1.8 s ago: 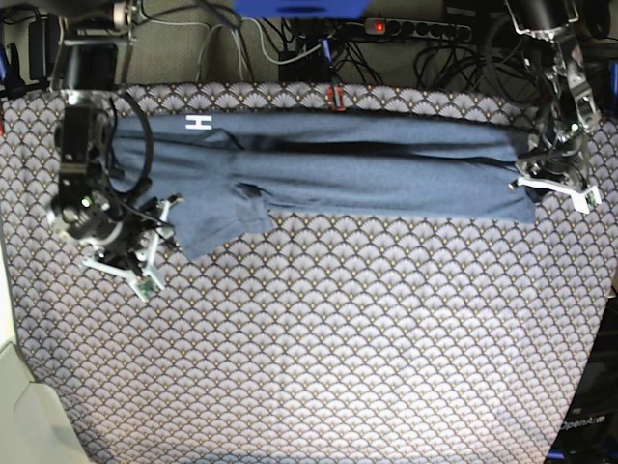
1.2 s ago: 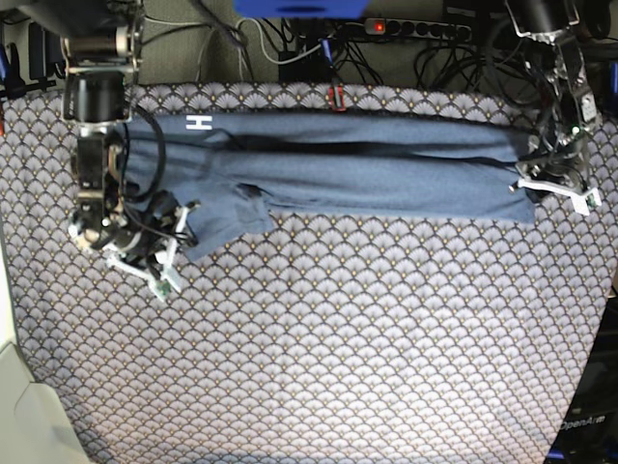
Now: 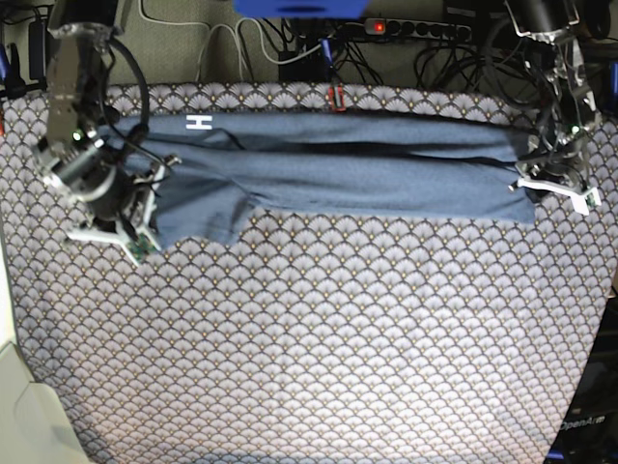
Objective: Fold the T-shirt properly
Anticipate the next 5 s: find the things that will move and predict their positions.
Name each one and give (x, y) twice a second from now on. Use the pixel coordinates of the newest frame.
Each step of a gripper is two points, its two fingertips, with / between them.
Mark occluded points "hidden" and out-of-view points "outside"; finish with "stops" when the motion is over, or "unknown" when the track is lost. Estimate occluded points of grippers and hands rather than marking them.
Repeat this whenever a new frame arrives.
blue T-shirt: (301, 169) (305, 164) (305, 164) (305, 164) (305, 164) (304, 164) (301, 164) (293, 162) (281, 163) (270, 164) (259, 164)
robot's left gripper: (542, 188)/(527, 197) (542, 187)/(527, 196) (546, 182)/(524, 195) (544, 181)/(522, 195) (522, 188)/(506, 197) (517, 186)/(502, 193) (504, 188)/(502, 189) (493, 176)/(490, 177) (458, 196)/(456, 197) (381, 208)/(379, 209) (323, 212)/(321, 212)
robot's right gripper: (153, 233)/(151, 235) (140, 163)/(138, 165) (143, 153)/(141, 155) (143, 153)/(141, 155) (145, 153)/(142, 155) (150, 153)/(148, 155) (150, 156)/(147, 158) (151, 156)/(148, 158) (151, 156)/(148, 158) (156, 156)/(154, 157) (157, 154)/(155, 156)

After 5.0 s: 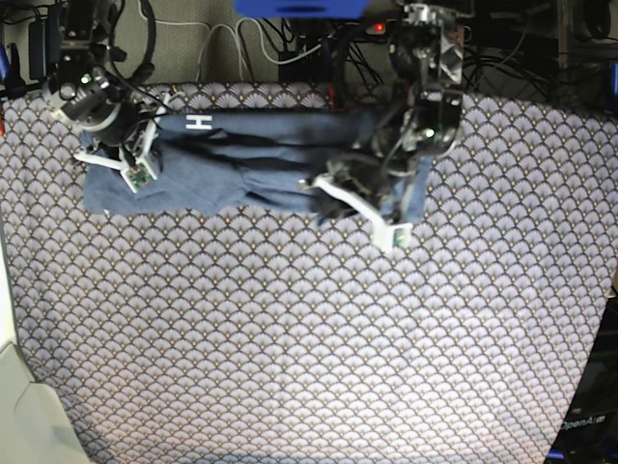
blue T-shirt: (259, 164) (248, 165) (244, 166) stops
robot's left gripper: (323, 212)/(321, 212) (263, 210)/(260, 210) (243, 212)/(241, 212) (229, 218)/(227, 218) (221, 224)/(192, 223) (244, 253)/(231, 252) (280, 200)/(280, 200) (196, 204)/(196, 204) (245, 206)/(237, 205) (397, 223)/(371, 231) (402, 207)/(374, 212)
robot's right gripper: (157, 154)/(155, 156) (157, 153)/(154, 155) (154, 153)/(152, 155) (159, 148)/(157, 150) (160, 142)/(157, 144) (160, 143)/(158, 144) (161, 144)/(158, 145) (161, 143)/(159, 144) (169, 136)/(149, 150) (110, 175)/(82, 188) (96, 180)/(70, 188)

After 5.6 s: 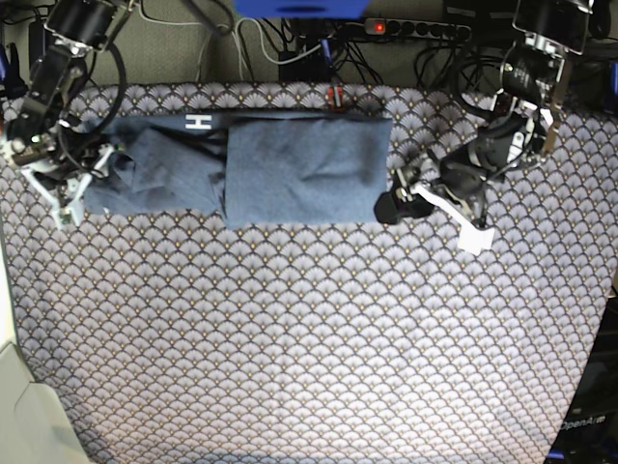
robot's right gripper: (105, 174)/(79, 179) (102, 170)/(77, 174) (110, 167)/(87, 170) (106, 169)/(104, 169) (85, 182)/(83, 182) (93, 171)/(83, 173) (85, 178)/(57, 181) (98, 165)/(73, 165) (100, 171)/(75, 171) (98, 174)/(74, 174) (103, 170)/(79, 170)

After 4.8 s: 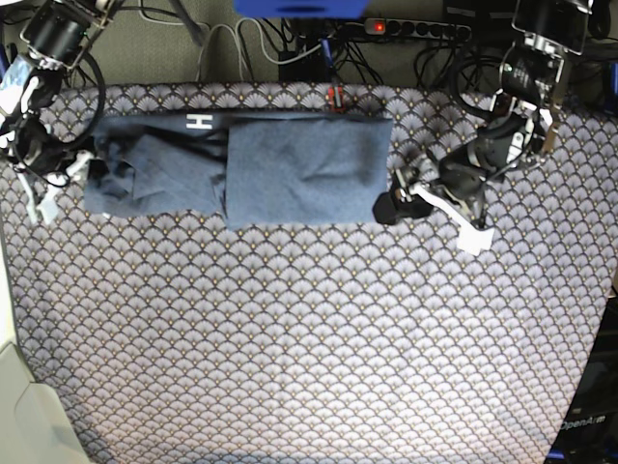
blue T-shirt: (240, 166) (240, 166) (241, 166) (241, 166) (242, 166) (250, 167) (281, 169) (306, 170) (317, 169) (324, 168) (328, 167)
robot's left gripper: (403, 213)/(375, 218) (403, 214)/(375, 219) (403, 214)/(375, 219) (403, 214)/(375, 219) (404, 214)/(375, 219) (441, 229)/(414, 237) (507, 217)/(483, 231) (526, 205)/(503, 221) (525, 201)/(502, 216) stops
robot's right gripper: (101, 171)/(77, 170) (110, 173)/(86, 172) (132, 174)/(107, 174) (132, 174)/(107, 175) (122, 170)/(118, 170) (139, 183)/(134, 184) (221, 181)/(216, 183) (308, 191)/(304, 194) (350, 175)/(346, 178) (364, 178)/(360, 182) (401, 190)/(387, 209)

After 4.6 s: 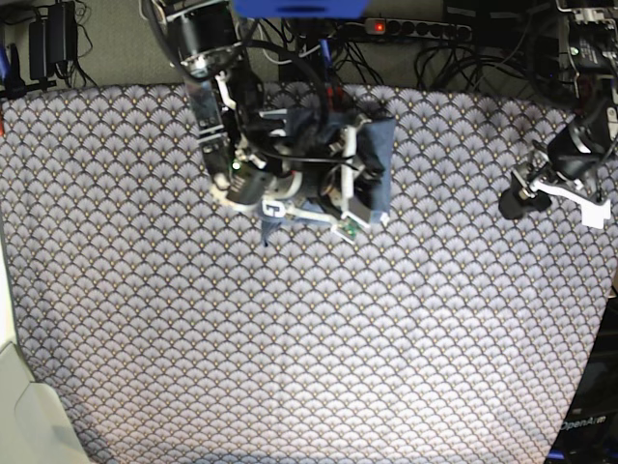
blue T-shirt: (325, 168) (328, 167) (331, 166) (328, 168) (314, 175) (311, 176) (310, 176) (310, 176) (310, 175) (310, 174) (308, 181)
robot's left gripper: (524, 200)/(501, 215) (523, 199)/(501, 214) (506, 179)/(491, 187) (473, 162)/(467, 165) (389, 162)/(384, 164) (366, 156)/(360, 158) (367, 151)/(361, 154) (369, 172)/(363, 174) (389, 142)/(385, 143) (349, 115)/(348, 115) (354, 122)/(354, 123)
robot's right gripper: (378, 169)/(369, 179) (400, 200)/(386, 220) (325, 197)/(323, 199) (306, 165)/(305, 167) (282, 197)/(281, 200) (252, 256)/(250, 258) (260, 251)/(259, 253) (229, 243)/(228, 244) (196, 229)/(195, 231) (209, 201)/(207, 202) (218, 189)/(217, 190)

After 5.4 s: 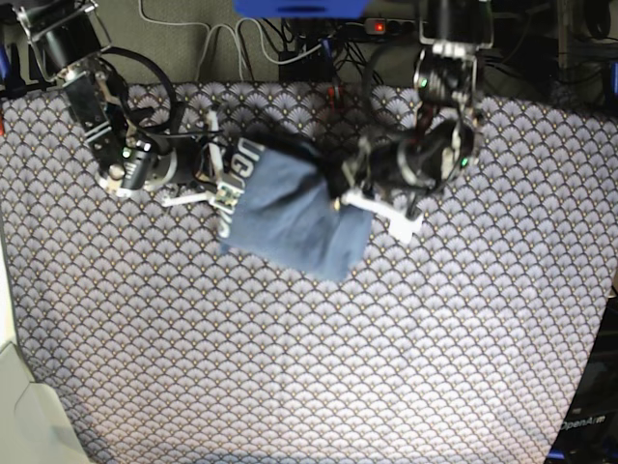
blue T-shirt: (294, 208) (297, 213) (297, 215) (297, 215) (297, 215) (297, 215) (297, 215) (298, 215) (299, 215) (305, 218) (311, 221)
robot's left gripper: (324, 193)/(324, 193) (352, 212)/(352, 212) (379, 177)/(379, 177) (379, 170)/(379, 171) stops
robot's right gripper: (235, 160)/(234, 162) (240, 140)/(239, 142) (186, 236)/(184, 238) (242, 305)/(240, 307) (296, 273)/(279, 300) (306, 250)/(289, 275) (309, 266)/(292, 290) (310, 256)/(294, 279) (308, 262)/(298, 277) (322, 265)/(320, 267) (340, 257)/(339, 260)

